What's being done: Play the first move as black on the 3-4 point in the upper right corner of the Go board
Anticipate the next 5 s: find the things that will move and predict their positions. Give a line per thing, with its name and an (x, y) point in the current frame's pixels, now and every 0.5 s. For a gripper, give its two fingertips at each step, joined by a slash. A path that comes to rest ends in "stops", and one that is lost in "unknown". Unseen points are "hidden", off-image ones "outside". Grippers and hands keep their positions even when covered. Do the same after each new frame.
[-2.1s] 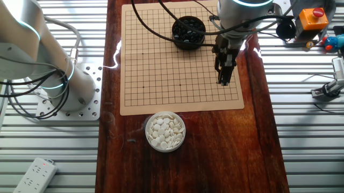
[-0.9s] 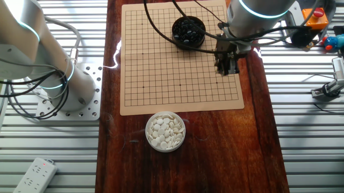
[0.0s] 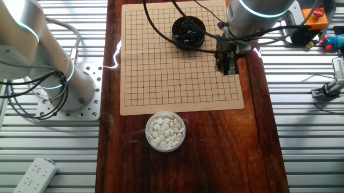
gripper: (218, 69)/(218, 69) (218, 69)/(218, 69) (218, 69)/(218, 69) (220, 71)/(220, 71) (229, 79)/(229, 79) (239, 85)/(239, 85) (243, 86)/(243, 86) (247, 93)/(247, 93) (252, 99)/(252, 99) (254, 101)/(254, 101) (253, 106)/(253, 106)

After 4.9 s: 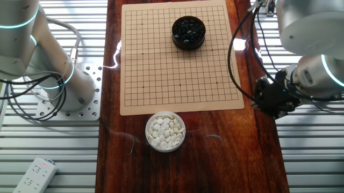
gripper: (253, 106)/(253, 106) (253, 106)/(253, 106) (253, 106)/(253, 106) (253, 106)/(253, 106) (253, 106)/(253, 106) (253, 106)/(253, 106) (253, 106)/(253, 106) (253, 106)/(253, 106) (253, 106)/(253, 106) (249, 102)/(249, 102) (241, 90)/(241, 90)

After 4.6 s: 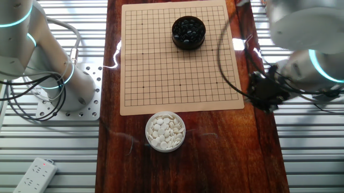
gripper: (247, 101)/(247, 101) (240, 86)/(240, 86) (233, 69)/(233, 69) (224, 61)/(224, 61) (222, 58)/(222, 58) stops

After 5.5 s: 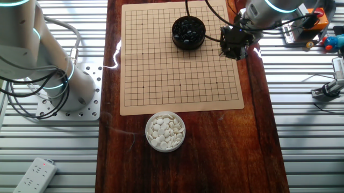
gripper: (221, 55)/(221, 55) (209, 44)/(209, 44) (198, 36)/(198, 36) (191, 33)/(191, 34) (191, 31)/(192, 36) (191, 33)/(192, 38) (191, 34)/(191, 35) (192, 34)/(192, 34) (192, 32)/(192, 32) stops

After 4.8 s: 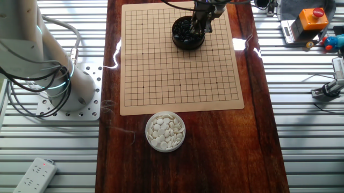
gripper: (192, 31)/(193, 33) (192, 29)/(193, 34) (192, 30)/(193, 34) (192, 29)/(193, 33) (192, 27)/(193, 31) (192, 26)/(192, 31) (192, 27)/(193, 32) (192, 29)/(192, 30) (193, 31)/(193, 31) (197, 34)/(197, 35) (207, 37)/(207, 37)

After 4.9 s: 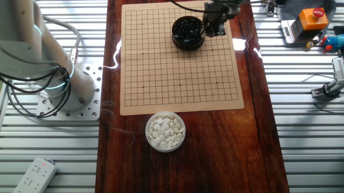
gripper: (205, 36)/(205, 37) (213, 40)/(213, 41) (221, 45)/(222, 46) stops

